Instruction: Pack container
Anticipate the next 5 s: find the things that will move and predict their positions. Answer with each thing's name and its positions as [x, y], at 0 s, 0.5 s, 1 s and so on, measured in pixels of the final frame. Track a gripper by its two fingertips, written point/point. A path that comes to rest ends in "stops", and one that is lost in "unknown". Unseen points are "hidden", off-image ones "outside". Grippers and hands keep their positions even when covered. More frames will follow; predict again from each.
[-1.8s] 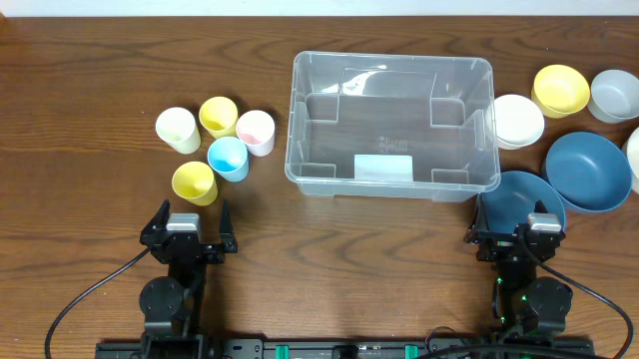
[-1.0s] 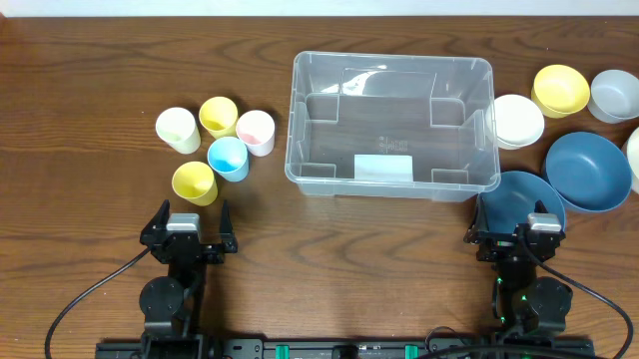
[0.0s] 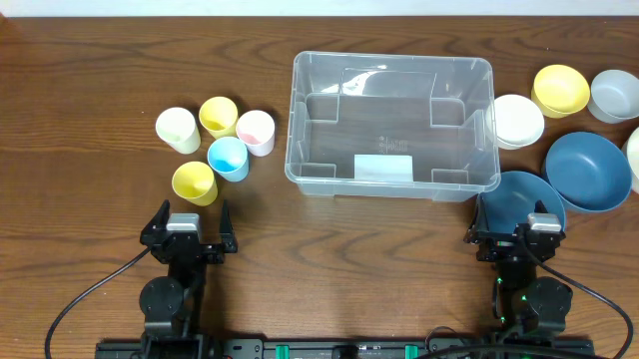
robot's right gripper: [480, 197]/[535, 202] [484, 192]/[540, 197] [483, 190]/[542, 181] [519, 156]/[580, 172] [564, 182]/[592, 230] [533, 213]/[547, 258] [524, 216]/[537, 262] [519, 224]/[532, 266] [520, 229]/[531, 263] [532, 225]/[540, 250] [531, 224]/[541, 254]

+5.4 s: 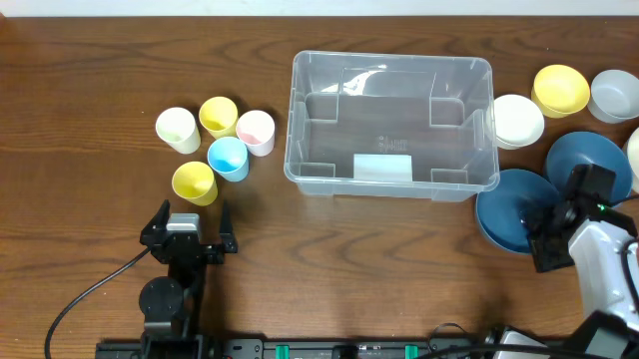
large blue bowl: [519, 210] [520, 204] [524, 205] [565, 185] [554, 115] [476, 46] [360, 69] [353, 94] [340, 117] [348, 121] [358, 127]
robot's right gripper: [529, 226]/[540, 258] [531, 244]/[531, 244] [530, 248]/[530, 248] [576, 229]/[576, 229] [622, 167]/[622, 167] [462, 59]/[462, 59] [390, 78]/[390, 78] [377, 115]/[377, 115] [366, 131]/[374, 137] [382, 127]/[406, 145] [385, 100]/[419, 117]

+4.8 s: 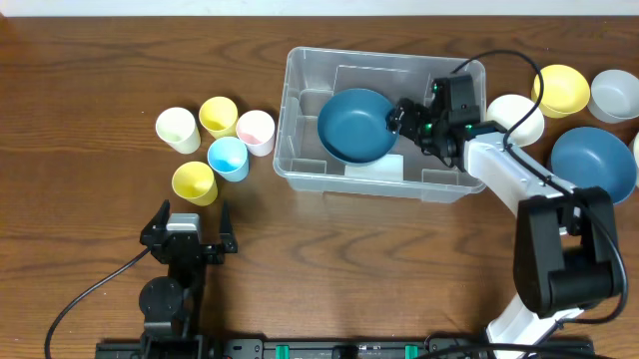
robot's right gripper: [386, 113]/[418, 132] [408, 102]/[426, 111] [423, 125]/[424, 126] [399, 127]/[401, 128] [391, 128]/[395, 130] [408, 87]/[441, 97] [556, 137]/[595, 185] [608, 184]/[618, 240] [602, 192]/[605, 242] [587, 185]/[592, 231] [592, 204]/[595, 236]

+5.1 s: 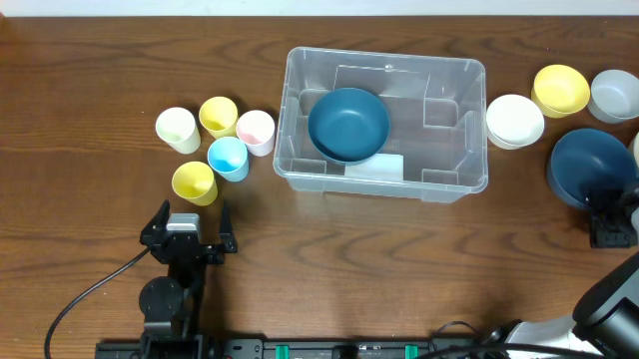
large blue bowl: [592, 169] [590, 182] [584, 190] [613, 139] [503, 74] [369, 78] [358, 91] [355, 105] [347, 116] [348, 120] [348, 122]
robot's right gripper: [595, 207]/[598, 237] [597, 222]/[597, 225] [587, 231]/[587, 231] [626, 177]/[626, 177] [508, 93]/[508, 93] [396, 95]/[396, 95] [388, 110]/[388, 110] [384, 122]/[386, 123] [375, 119]/[388, 128] [363, 103]/[395, 123] [507, 59]/[550, 98]

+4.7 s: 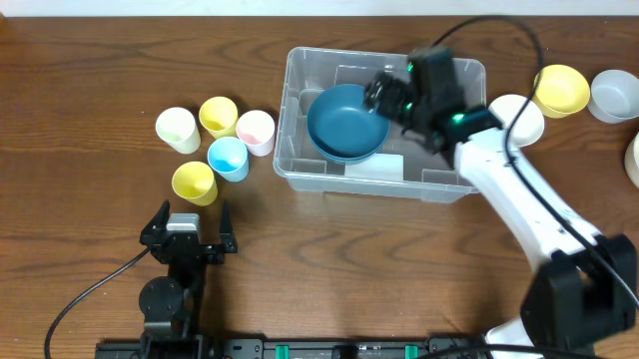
large cream bowl: [637, 162] [637, 162] [637, 162] [637, 162] [637, 162] [637, 163] [637, 169] [637, 176] [637, 155] [589, 77] [464, 35]
robot's right gripper: [374, 80]/[414, 102] [607, 106]/[637, 159] outside outside outside outside outside outside outside outside [438, 45]/[438, 46]

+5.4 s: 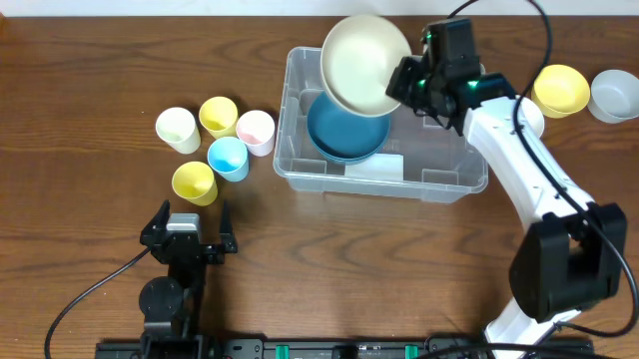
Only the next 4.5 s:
large cream bowl: [365, 66] [341, 98] [343, 103] [345, 108] [346, 115] [347, 116] [342, 113] [338, 111] [340, 117] [340, 117]
robot's right gripper: [390, 87]/[390, 87] [370, 115]/[370, 115] [371, 120]/[371, 120] [374, 119]/[374, 119] [381, 123]/[383, 124] [368, 116]/[387, 122] [374, 100]/[378, 102] [376, 101]/[379, 102] [376, 104]/[381, 106] [384, 75]/[428, 83]

